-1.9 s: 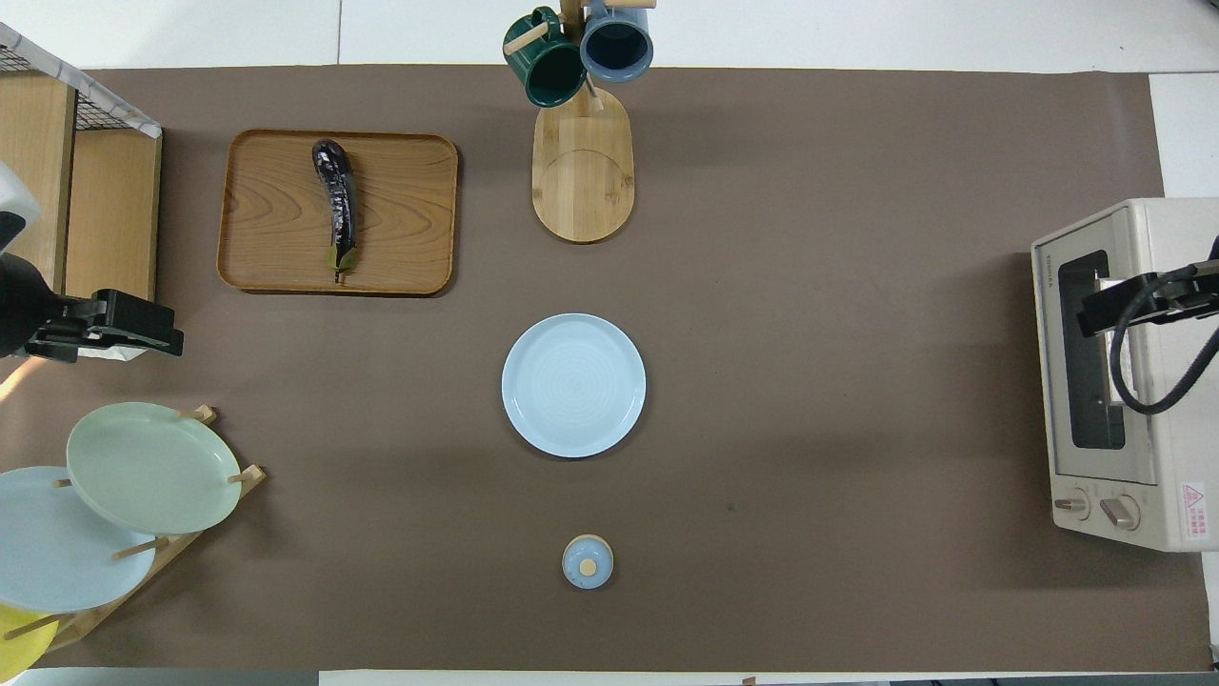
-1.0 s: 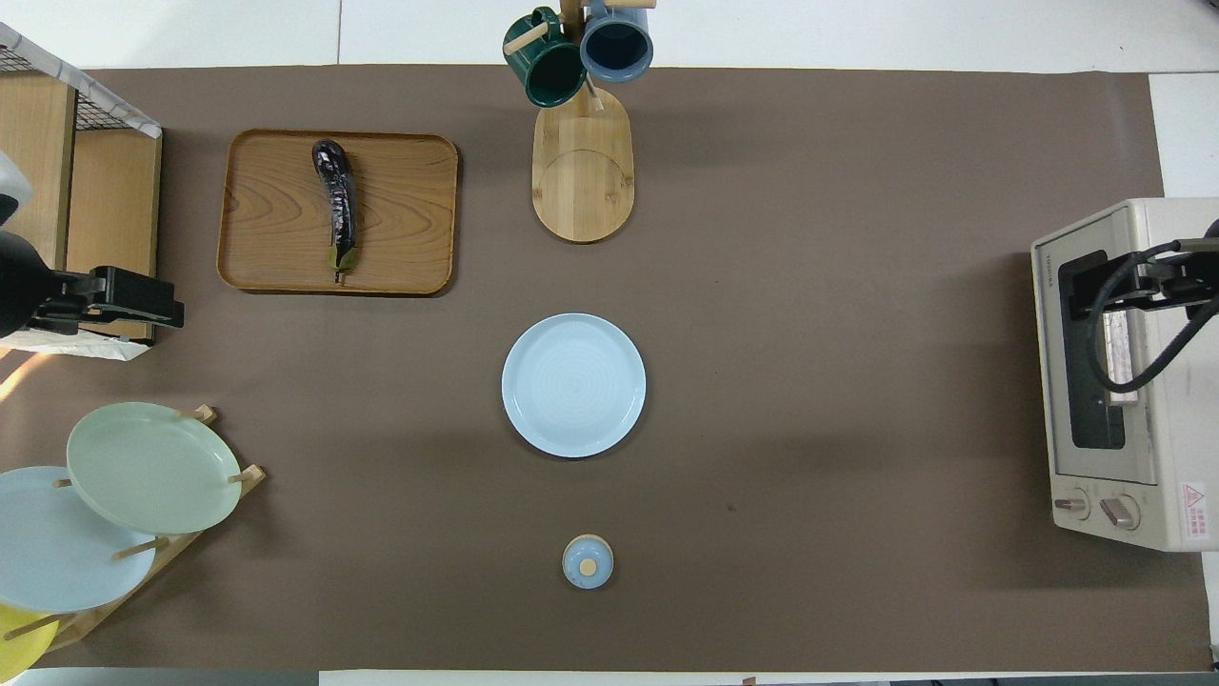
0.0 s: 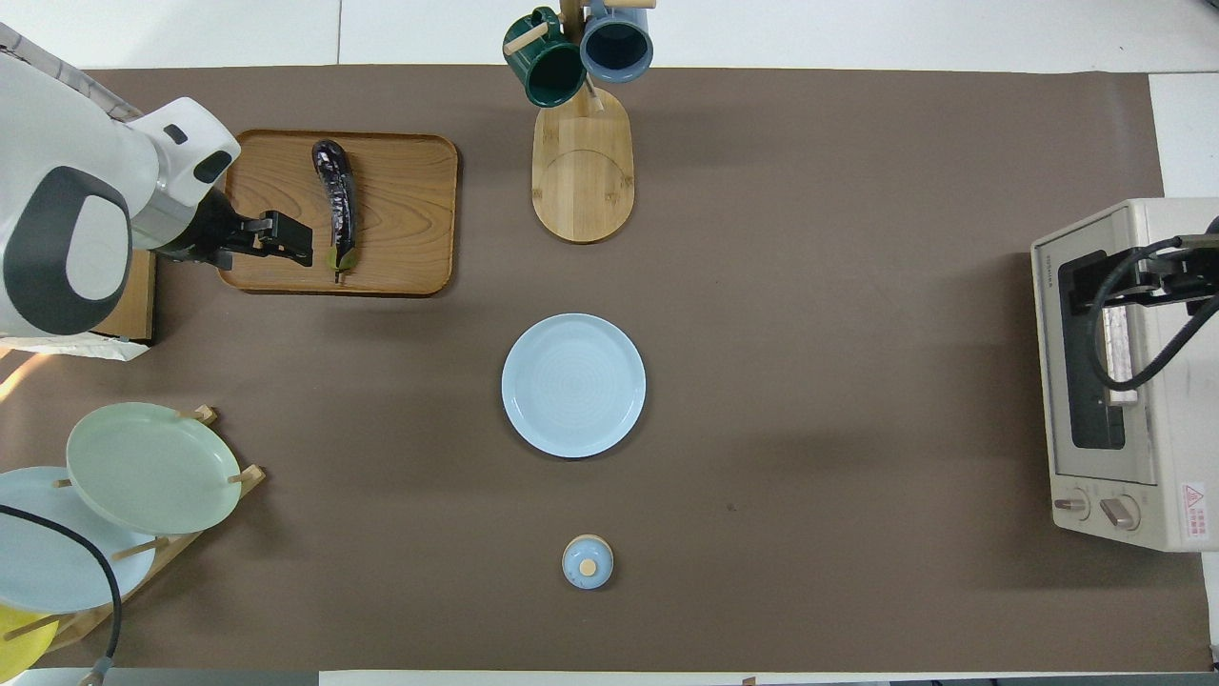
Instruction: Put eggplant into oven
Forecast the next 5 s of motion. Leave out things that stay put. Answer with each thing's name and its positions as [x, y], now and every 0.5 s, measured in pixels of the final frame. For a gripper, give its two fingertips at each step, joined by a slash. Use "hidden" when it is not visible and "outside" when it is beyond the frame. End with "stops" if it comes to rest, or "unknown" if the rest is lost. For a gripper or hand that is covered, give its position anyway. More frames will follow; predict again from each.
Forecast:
dark purple eggplant: [337, 206] [337, 206] [337, 206] [337, 206] [337, 206] [340, 206] [334, 210] [344, 248] [462, 332] [539, 378] [554, 383]
oven door with glass window: [1091, 347] [1091, 347] [1091, 347] [1091, 347] [1091, 347] [1091, 347] [1091, 347] [1079, 347] [1032, 350] [1002, 354] [994, 356]
robot's left gripper: [302, 254]/[228, 258] [360, 241]/[294, 243] [373, 237]/[309, 235] [371, 234]/[308, 228] [369, 231]/[316, 225] [355, 230]/[333, 227] [349, 229]/[330, 227] [344, 274]/[322, 275] [470, 348]/[447, 348] [563, 404]/[542, 403] [582, 406]/[561, 405]
robot's right gripper: [1190, 302]/[1080, 302] [1188, 303]/[1079, 303] [1133, 301]/[1090, 302] [1117, 330]/[1116, 330] [1135, 337]/[1134, 337] [1114, 343]/[1113, 343] [1117, 346]/[1116, 346] [1103, 347]/[1102, 347] [990, 350]/[989, 350] [927, 348]/[926, 348] [896, 350]/[895, 350]

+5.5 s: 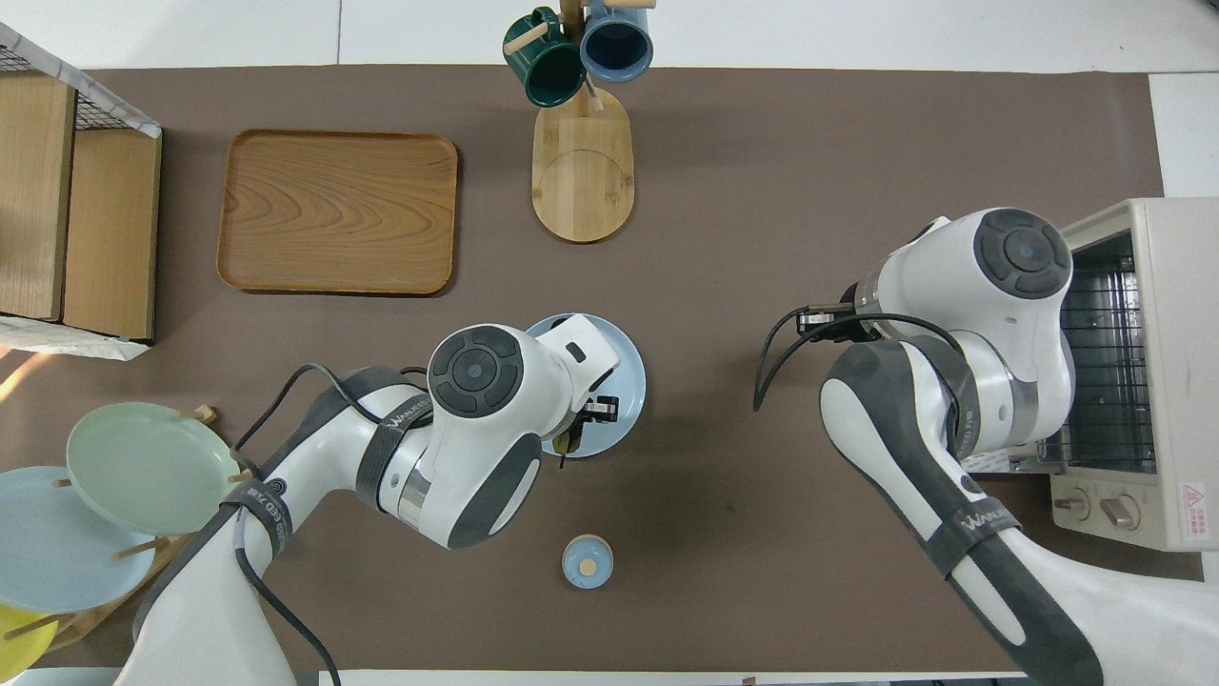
dark purple eggplant: [570, 389] [568, 385] hidden hidden [565, 386] [592, 381] [659, 368] hidden hidden [1105, 351] [1082, 352]
light blue plate: [573, 385] [573, 385] [573, 385] [573, 385] [571, 386] [600, 382] [691, 370] [945, 356] [1055, 344] [1095, 356] [1076, 360]
robot's left gripper: [588, 408]/[559, 406] [547, 370]/[476, 368] [388, 314]/[313, 314] [250, 303]/[165, 305] [205, 334]/[108, 334] [213, 318]/[118, 318] [202, 311]/[106, 309] [183, 307]/[86, 305] stops
robot's right gripper: [833, 334]/[812, 334] [838, 327]/[773, 331] [642, 357]/[566, 368] [525, 385]/[455, 395] [509, 393]/[481, 399] [517, 397]/[515, 397] [612, 373]/[610, 373] [852, 362]/[850, 362] [990, 365]/[988, 366] [1034, 386]/[1032, 387] [1062, 376]/[1025, 392]

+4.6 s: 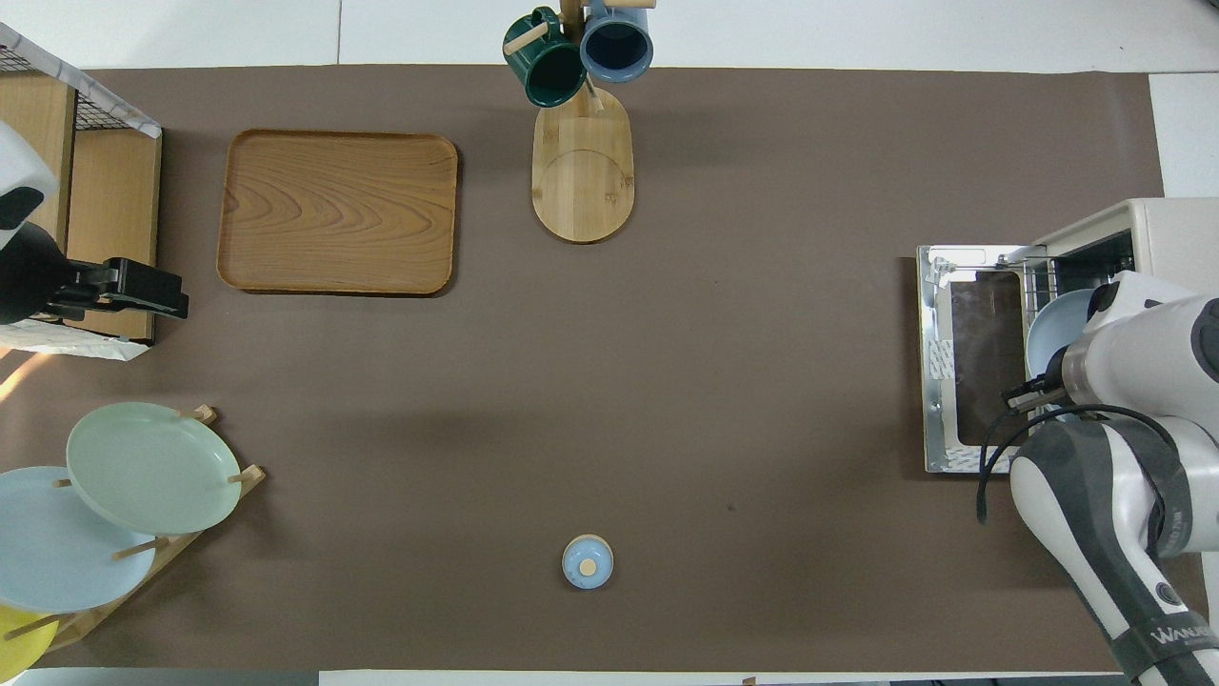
dark purple eggplant: [1105, 351] [1080, 353] [1086, 354] [1088, 354] [1086, 354] [1086, 354] [1086, 354] hidden hidden hidden hidden
light blue plate: [1099, 358] [1075, 360] [1081, 364] stops
oven door with glass window: [987, 358] [987, 358] [987, 358] [987, 358] [987, 358] [988, 358] [992, 358] [1033, 353] [1073, 349] [1091, 347] [1091, 347]
robot's right gripper: [1033, 387]/[1031, 388] [1069, 368]/[1026, 388] [936, 344]/[935, 345] [909, 355]/[909, 355] [906, 368]/[905, 368] [907, 368]/[906, 369] [912, 367]/[911, 367] [1012, 337]/[1011, 337] [1115, 334]/[1112, 336] [1137, 312]/[1093, 330] [1139, 303]/[1043, 324]

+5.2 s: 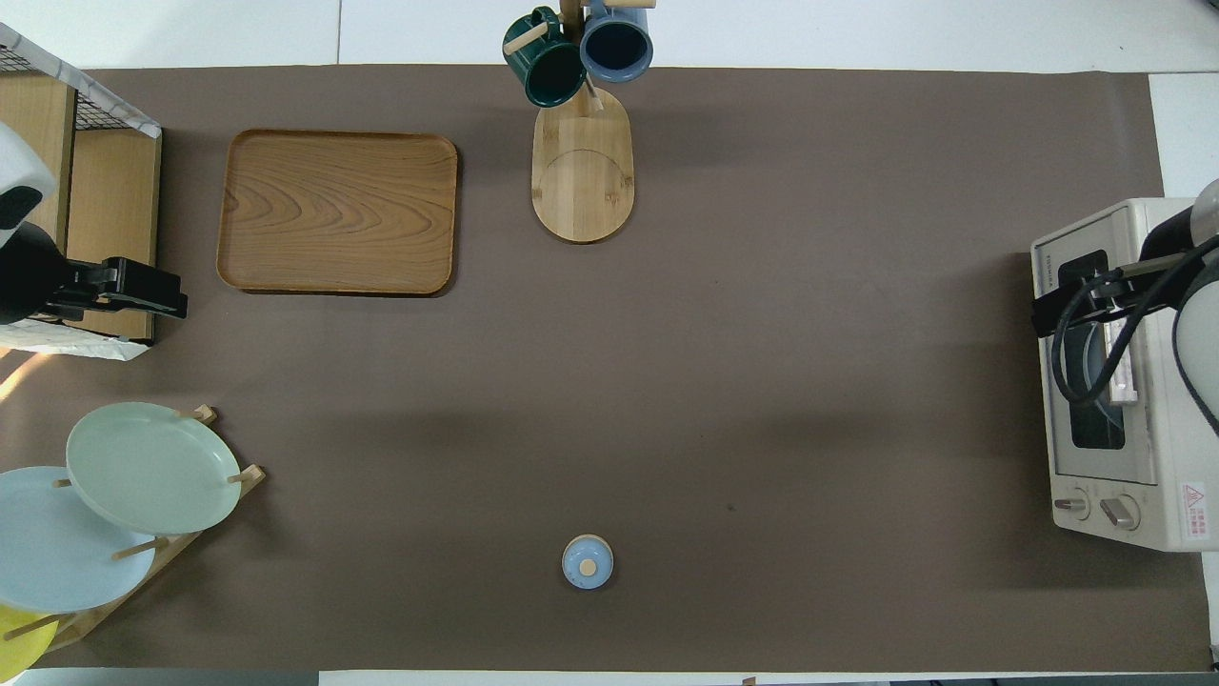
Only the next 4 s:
robot's right gripper: [1139, 304]/[1043, 324] [1131, 299]/[1035, 321] [1138, 309]/[1041, 330] [1155, 314]/[1057, 333] [1159, 314]/[1060, 333] [1167, 317]/[1066, 333] [1159, 315]/[1058, 333] [1145, 301]/[1046, 318] [1146, 300]/[1047, 317]

